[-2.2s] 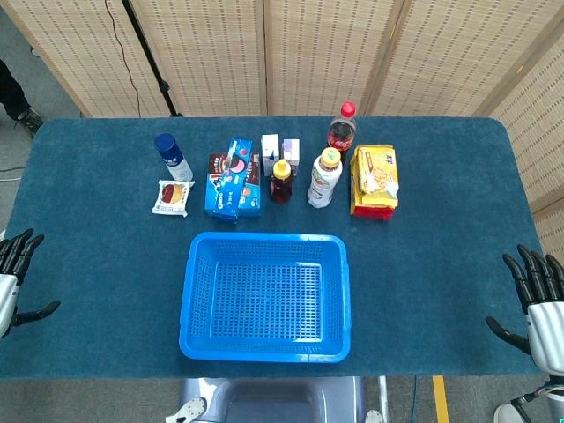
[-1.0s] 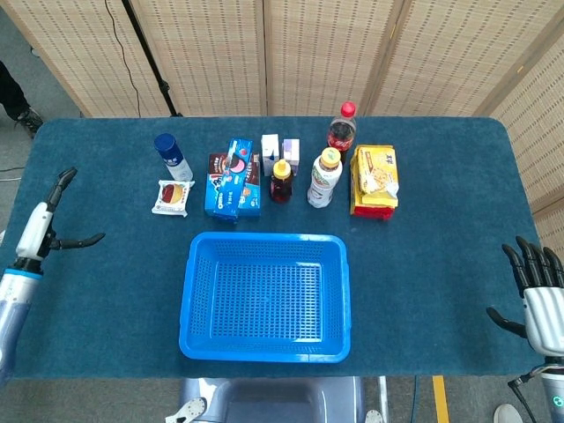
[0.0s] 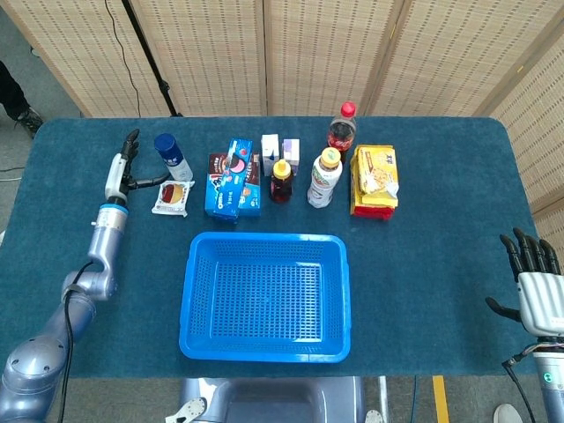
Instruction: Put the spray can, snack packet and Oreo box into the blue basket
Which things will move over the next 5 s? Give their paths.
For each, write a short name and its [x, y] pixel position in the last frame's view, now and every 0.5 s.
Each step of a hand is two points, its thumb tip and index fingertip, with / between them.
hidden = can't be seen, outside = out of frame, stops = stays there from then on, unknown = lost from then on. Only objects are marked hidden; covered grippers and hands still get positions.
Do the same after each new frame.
white spray can with blue cap: [175, 159] [175, 159] [165, 152] [164, 145] [198, 174] [241, 243] [268, 263] [271, 271] [274, 276] stops
left robot hand: [169, 174]/[137, 144] [182, 171]/[155, 151] [169, 156]/[154, 152] [168, 152]/[162, 145] [199, 185]/[208, 166] [238, 255]/[253, 229] [263, 273]/[283, 246] [264, 277]/[292, 240] [246, 256]/[271, 212] [199, 230]/[216, 174] [157, 221]/[170, 163]
right robot hand: [486, 299]/[501, 236] [489, 297]/[506, 233] [494, 297]/[513, 233] [490, 298]/[508, 235] [484, 299]/[500, 235] [487, 299]/[503, 235] [487, 298]/[504, 234] [486, 298]/[502, 234] [485, 298]/[501, 234] [483, 300]/[498, 235] [482, 301]/[495, 237]

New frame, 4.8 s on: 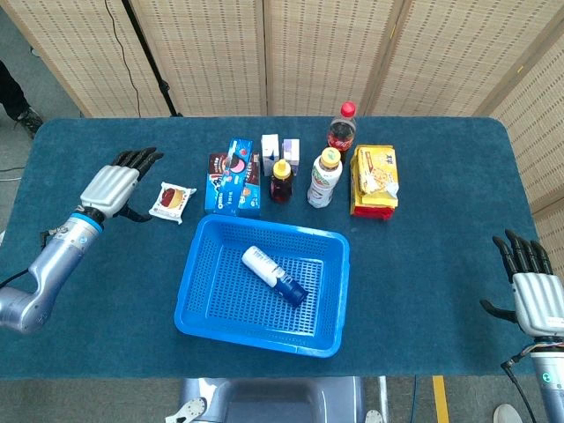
white snack packet: [172, 202] [172, 202] [172, 202] [171, 200] [189, 207] [236, 236] [254, 271] [256, 289] [248, 299] [244, 302] [244, 302]
left robot hand: [151, 217]/[163, 155] [167, 226]/[181, 174] [174, 223]/[184, 171] [175, 216]/[183, 177] [191, 223]/[202, 191] [231, 254]/[255, 220] [243, 286]/[274, 257] [241, 297]/[283, 257] [223, 266]/[256, 212] [193, 220]/[222, 167] [189, 200]/[228, 167]
right robot hand: [481, 301]/[493, 237] [484, 300]/[497, 236] [485, 298]/[500, 234] [485, 298]/[501, 235] [496, 301]/[512, 237] [499, 303]/[516, 238] [499, 302]/[516, 237] [497, 301]/[513, 237] [493, 303]/[508, 238] [489, 303]/[502, 239] [489, 301]/[503, 237]

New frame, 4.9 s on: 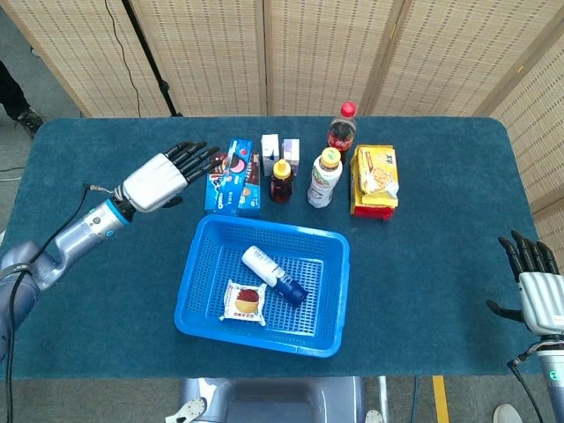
blue Oreo box: [234, 179] [234, 179] [234, 179] [234, 179] [233, 179] [231, 163] [264, 195] [284, 264] [285, 280] [306, 287] [314, 289]
left robot hand: [182, 199]/[221, 162] [214, 204]/[255, 188] [211, 202]/[247, 187] [216, 203]/[261, 192] [219, 202]/[251, 202] [217, 188]/[244, 186] [237, 220]/[257, 224] [248, 289]/[269, 295] [259, 301]/[280, 309] [285, 309]/[323, 311] [262, 301]/[311, 288]
right robot hand: [487, 301]/[500, 238] [498, 297]/[516, 234] [497, 296]/[514, 234] [501, 294]/[520, 232] [500, 295]/[518, 232] [498, 296]/[515, 232] [493, 298]/[509, 234] [495, 297]/[511, 234] [495, 297]/[512, 234] [501, 296]/[519, 233] [497, 298]/[515, 234]

